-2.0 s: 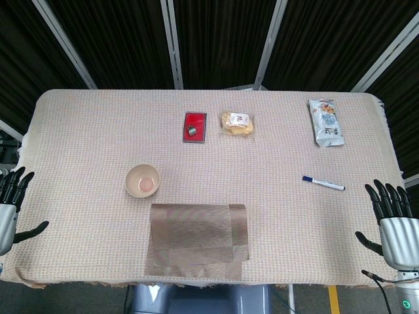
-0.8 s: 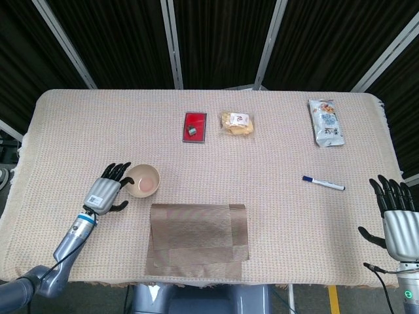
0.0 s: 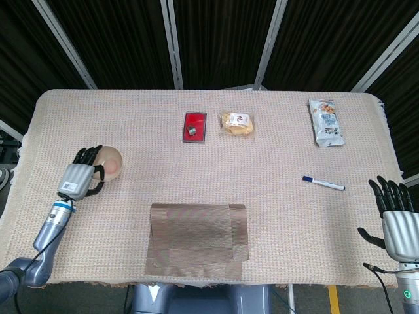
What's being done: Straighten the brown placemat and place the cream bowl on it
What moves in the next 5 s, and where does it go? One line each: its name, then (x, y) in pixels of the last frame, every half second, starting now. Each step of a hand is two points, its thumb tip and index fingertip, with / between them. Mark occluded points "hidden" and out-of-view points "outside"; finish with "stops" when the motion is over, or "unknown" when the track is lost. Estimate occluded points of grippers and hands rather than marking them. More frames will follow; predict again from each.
cream bowl: (105, 164) (84, 172) stops
left robot hand: (102, 183)/(102, 179) (82, 190)/(81, 186) (124, 218)/(134, 187) (155, 264)/(168, 245) (152, 268)/(165, 251) (154, 266)/(166, 251) (153, 265)/(165, 250) (155, 261)/(165, 251) (158, 259)/(166, 252) (159, 258)/(165, 255) (160, 257)/(163, 255)
right robot hand: (359, 229)/(370, 181) (358, 229)/(370, 181) (360, 228)/(373, 180) (365, 228)/(380, 180) (365, 228)/(380, 179) (367, 227)/(382, 178) stops

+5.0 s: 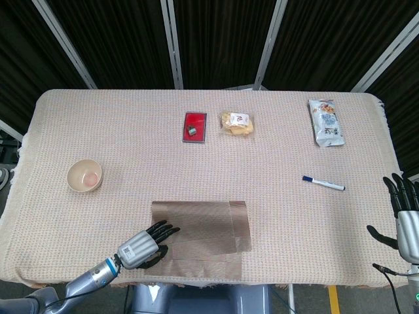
brown placemat: (198, 239) (198, 239) (195, 235) (193, 222) (187, 209) stops
left robot hand: (160, 257)/(163, 255) (162, 252)/(164, 250) (166, 199)/(168, 196) (145, 155)/(145, 151) (132, 164)/(128, 130) (78, 186)/(62, 140) (53, 215)/(37, 165) (52, 225)/(39, 173) (53, 225)/(42, 173) stops
right robot hand: (369, 227)/(384, 178) (369, 227)/(384, 178) (366, 227)/(380, 179) (365, 226)/(378, 178) (363, 226)/(376, 178) (356, 229)/(365, 181) (323, 242)/(315, 197) (278, 263)/(249, 229) (242, 260)/(216, 242) (236, 258)/(214, 244) (232, 256)/(212, 243)

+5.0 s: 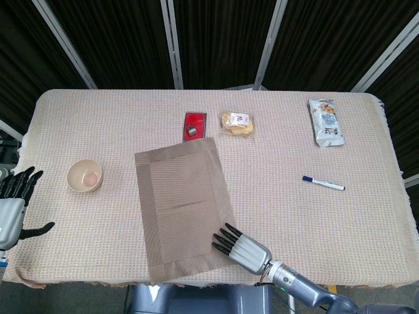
brown placemat: (187, 210) (187, 210) (188, 211) (190, 213) (202, 212) (225, 204) (236, 198) stops
left robot hand: (54, 224)/(43, 171) (53, 223)/(41, 171) (53, 223)/(42, 171) (53, 223)/(42, 171) (54, 222)/(43, 170) (55, 217)/(44, 167) (54, 215)/(44, 166) (63, 216)/(57, 168) (92, 217)/(94, 175) (132, 216)/(143, 185) (154, 215)/(166, 192)
right robot hand: (232, 256)/(212, 243) (226, 252)/(208, 239) (221, 249)/(210, 240) (222, 249)/(219, 242) (236, 237)/(233, 230) (257, 206)/(252, 201) (267, 189)/(258, 182) (289, 190)/(275, 169) (319, 201)/(308, 161) (330, 212)/(334, 168) (336, 215)/(346, 168)

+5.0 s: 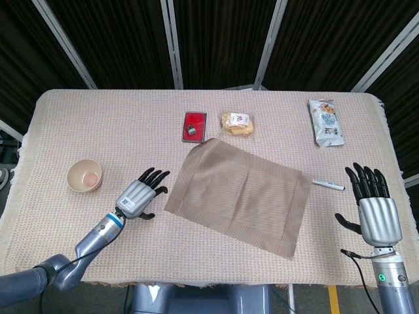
brown placemat: (238, 197) (238, 197) (238, 197) (238, 197) (238, 197) (239, 197) (240, 197) (241, 197) (241, 198) (238, 200) (222, 208)
left robot hand: (154, 215)/(166, 192) (166, 215)/(179, 194) (168, 214)/(181, 194) (168, 214)/(180, 195) (168, 213)/(180, 194) (167, 212)/(180, 192) (170, 209)/(180, 194) (172, 206)/(179, 197) (173, 207)/(175, 203) (170, 213)/(172, 209) (154, 234)/(156, 230)
right robot hand: (336, 215)/(346, 168) (338, 214)/(348, 167) (340, 213)/(352, 166) (340, 213)/(353, 166) (341, 213)/(353, 166) (341, 213)/(354, 165) (342, 212)/(355, 165) (342, 212)/(355, 165) (342, 212)/(355, 165) (342, 213)/(355, 166) (339, 216)/(352, 169)

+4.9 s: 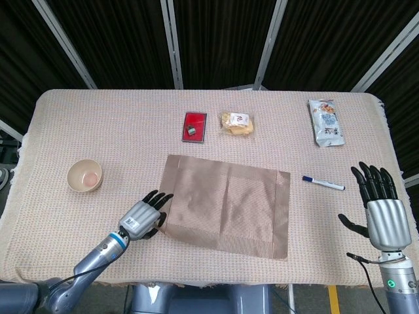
cream bowl: (84, 175) (84, 175) (84, 175) (84, 175) (84, 175) (84, 175) (82, 175) (110, 176) (164, 197) (190, 211) (193, 214)
brown placemat: (225, 206) (207, 217) (203, 219) stops
left robot hand: (157, 230)/(160, 226) (141, 249)/(143, 245) (134, 260)/(136, 254) (121, 240)/(132, 213) (95, 216)/(104, 186) (80, 202)/(83, 180) (80, 195)/(79, 188) (106, 195)/(105, 191) (154, 214)/(155, 210) (172, 225)/(185, 201) (118, 211)/(120, 168)
right robot hand: (339, 215)/(352, 168) (337, 218)/(349, 171) (337, 218)/(349, 171) (336, 221)/(348, 174) (333, 223)/(343, 175) (332, 222)/(342, 175) (333, 221)/(343, 175) (332, 222)/(341, 175) (336, 221)/(347, 174) (339, 220)/(351, 173) (345, 222)/(356, 175)

